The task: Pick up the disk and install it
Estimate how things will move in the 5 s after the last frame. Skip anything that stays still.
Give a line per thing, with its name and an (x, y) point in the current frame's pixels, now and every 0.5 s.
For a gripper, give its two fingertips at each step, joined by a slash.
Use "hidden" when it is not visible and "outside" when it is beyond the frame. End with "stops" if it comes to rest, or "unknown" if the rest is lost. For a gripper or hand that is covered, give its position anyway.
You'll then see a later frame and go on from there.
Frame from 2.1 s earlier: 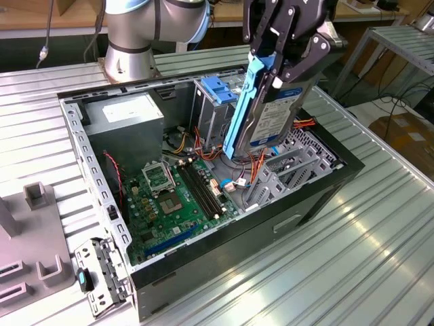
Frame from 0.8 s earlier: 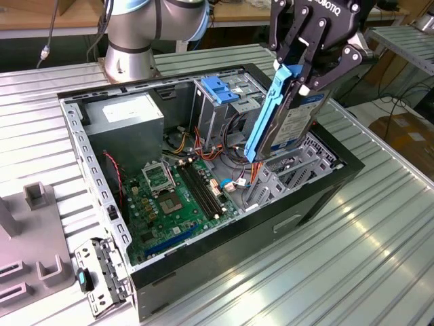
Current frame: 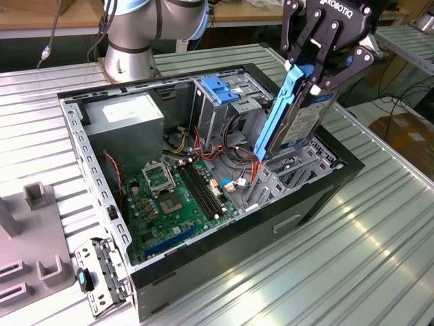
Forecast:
hard disk in blue caddy: (300, 112) (305, 112) (310, 113) (312, 114) (312, 116) (311, 119) (310, 123) (309, 126) (308, 127) stops
gripper: (291, 91)/(304, 104) (298, 90)/(311, 103) (303, 91)/(316, 103) (303, 93)/(316, 106) (304, 95)/(317, 107) (303, 99)/(316, 111) (303, 105)/(315, 117) (301, 108)/(314, 120) (300, 110)/(313, 121) (300, 111)/(312, 123) (298, 113)/(310, 125)

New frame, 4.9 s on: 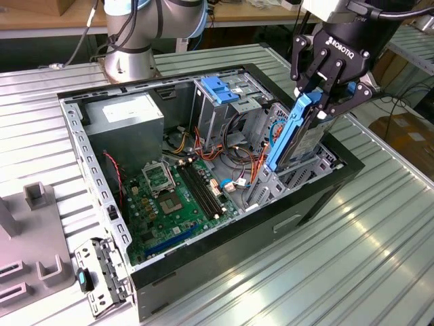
hard disk in blue caddy: (307, 129) (306, 130) (306, 131) (306, 131) (291, 160) (281, 177) stops
gripper: (299, 112)/(311, 124) (297, 115)/(309, 127) (297, 116)/(309, 128) (297, 116)/(309, 127) (296, 114)/(311, 129) (296, 114)/(311, 129) (299, 120)/(307, 128) (304, 131)/(304, 131) (311, 129)/(312, 129) (321, 126)/(321, 126) (327, 126)/(327, 126)

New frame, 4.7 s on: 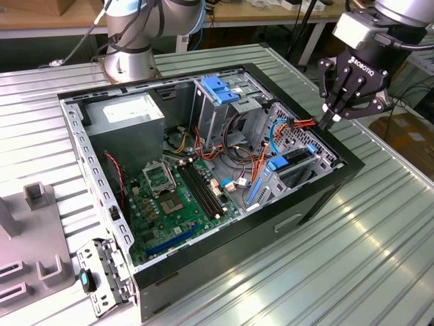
gripper: (327, 124)/(327, 125) (327, 127)/(327, 127) (326, 129)/(326, 129) (326, 129)/(326, 129) (326, 128)/(326, 128) (326, 128)/(326, 128) (326, 127)/(327, 127) (326, 122)/(326, 123) (321, 115)/(321, 116) stops

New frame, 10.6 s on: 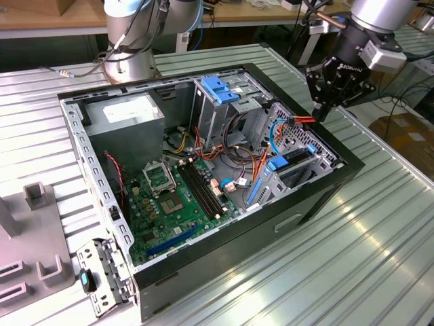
gripper: (316, 115)/(319, 115) (315, 115)/(318, 116) (310, 117)/(313, 117) (309, 117)/(312, 118) (308, 118)/(312, 118) (308, 118)/(311, 119) stops

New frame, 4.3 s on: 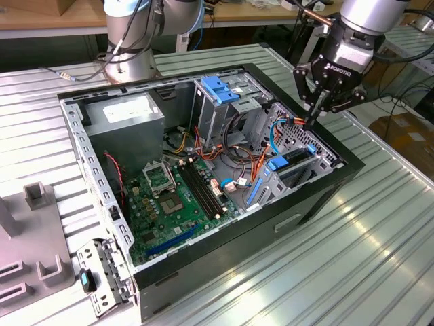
gripper: (307, 118)/(310, 120) (306, 119)/(309, 120) (305, 120)/(308, 121) (305, 121)/(308, 122) (304, 121)/(307, 123) (302, 122)/(305, 124) (302, 123)/(305, 125) (301, 124)/(304, 126) (301, 124)/(304, 126) (303, 128)/(305, 130) (306, 132)/(308, 134)

